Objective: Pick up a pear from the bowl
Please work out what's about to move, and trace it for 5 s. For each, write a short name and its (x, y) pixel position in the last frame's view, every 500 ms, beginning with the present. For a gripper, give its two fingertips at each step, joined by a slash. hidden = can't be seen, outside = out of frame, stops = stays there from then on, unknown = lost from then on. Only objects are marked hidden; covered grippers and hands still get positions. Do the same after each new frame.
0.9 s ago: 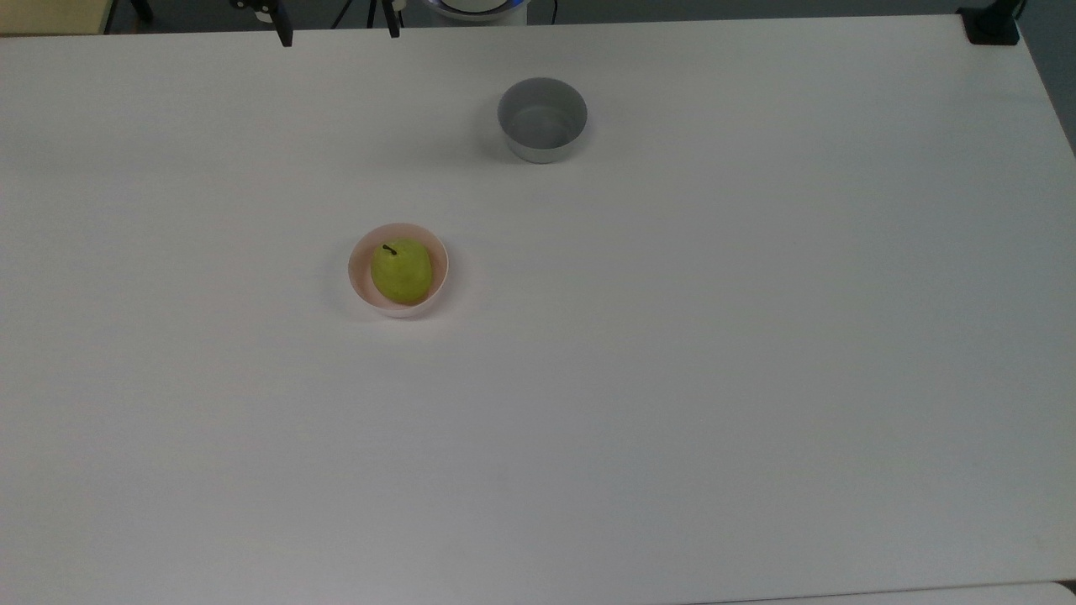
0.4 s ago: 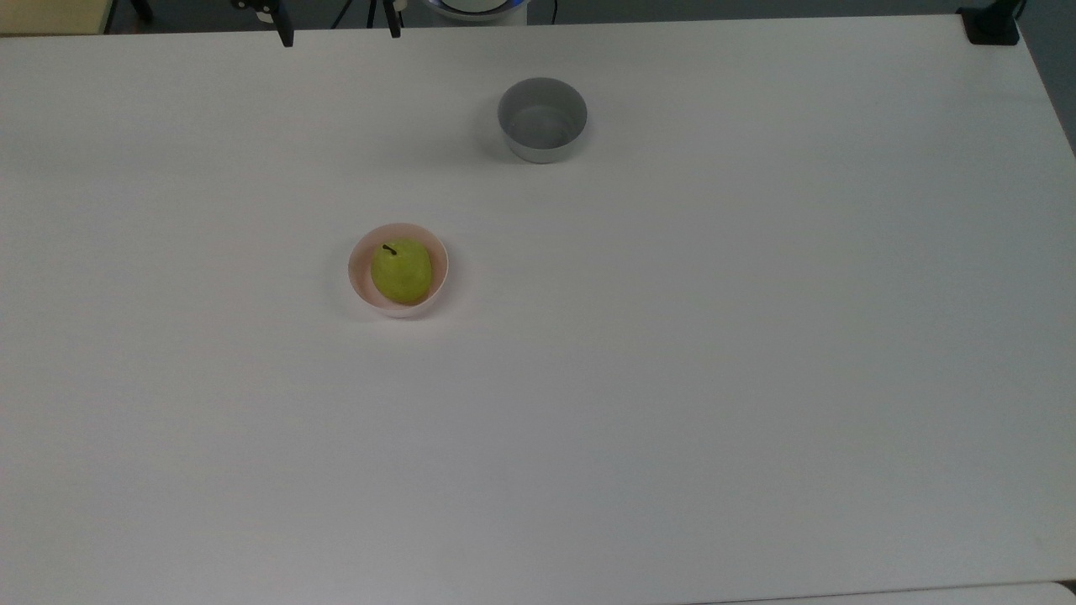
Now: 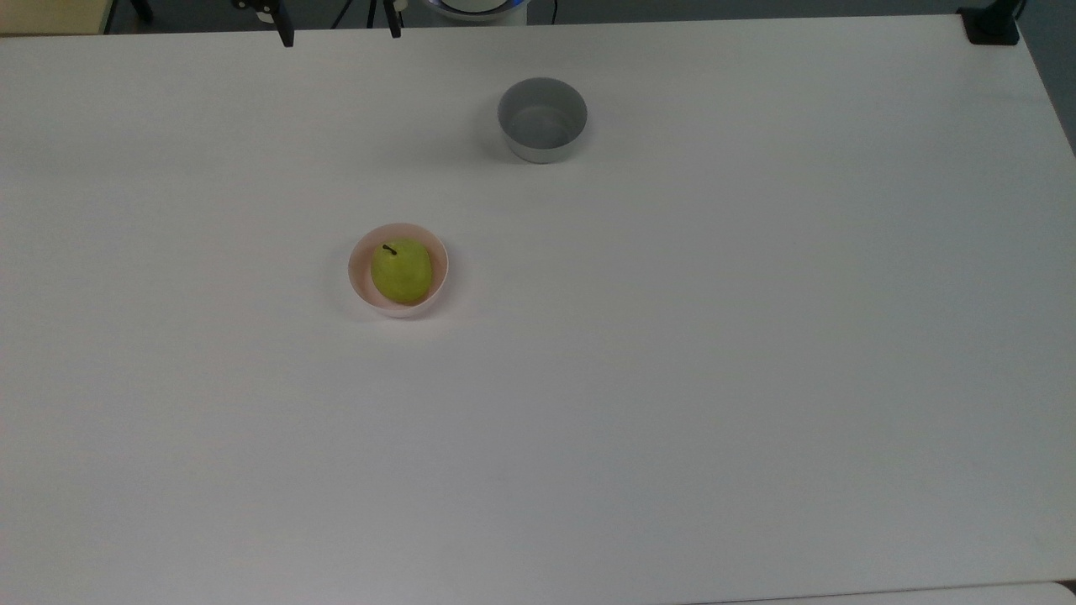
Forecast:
green pear: (402, 272) (402, 272) (402, 272) (402, 272) (402, 272) (401, 273) (400, 274) (395, 259) (381, 193) (354, 123) (267, 124)
black two-finger gripper: (289, 45)/(397, 37) (280, 55)/(386, 34) (291, 104)/(390, 78) (307, 185)/(397, 164) (325, 233)/(410, 211) (355, 261)/(429, 239) (372, 271)/(422, 256) (368, 259)/(415, 244) (351, 193)/(404, 178) (318, 123)/(377, 106) (230, 124)/(290, 106)

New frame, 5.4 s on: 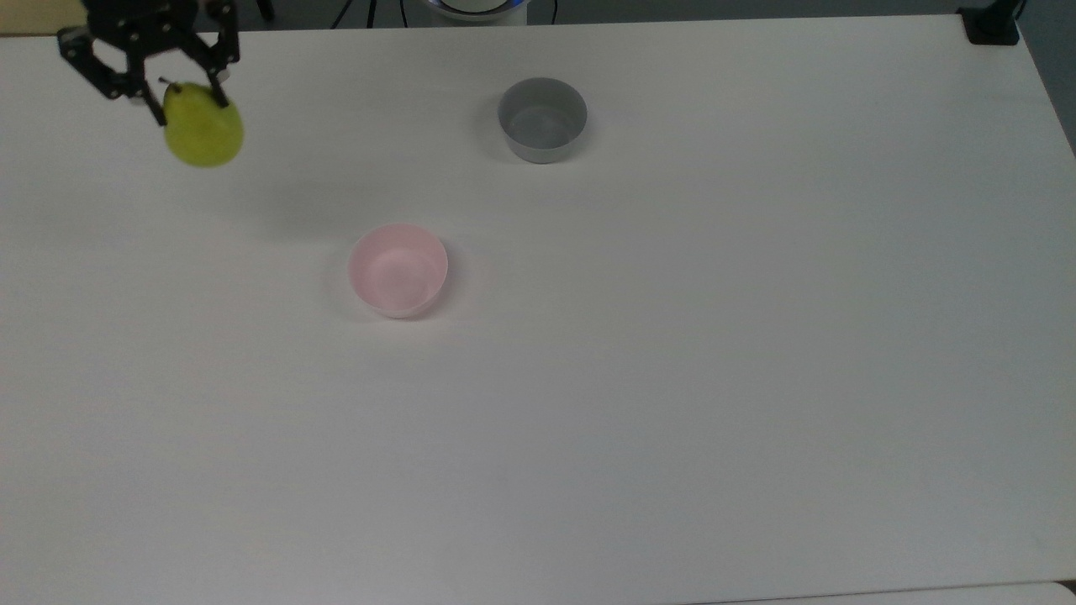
green pear: (202, 124) (154, 210) (155, 272) (165, 299) (170, 308) stops
black two-finger gripper: (163, 124)/(224, 106) (114, 206)/(173, 196) (115, 267)/(171, 261) (126, 293)/(182, 288) (127, 297)/(190, 292) (92, 264)/(188, 257) (115, 154)/(213, 150) (172, 48)/(273, 51) outside (271, 19)/(380, 10) (284, 33)/(390, 28)

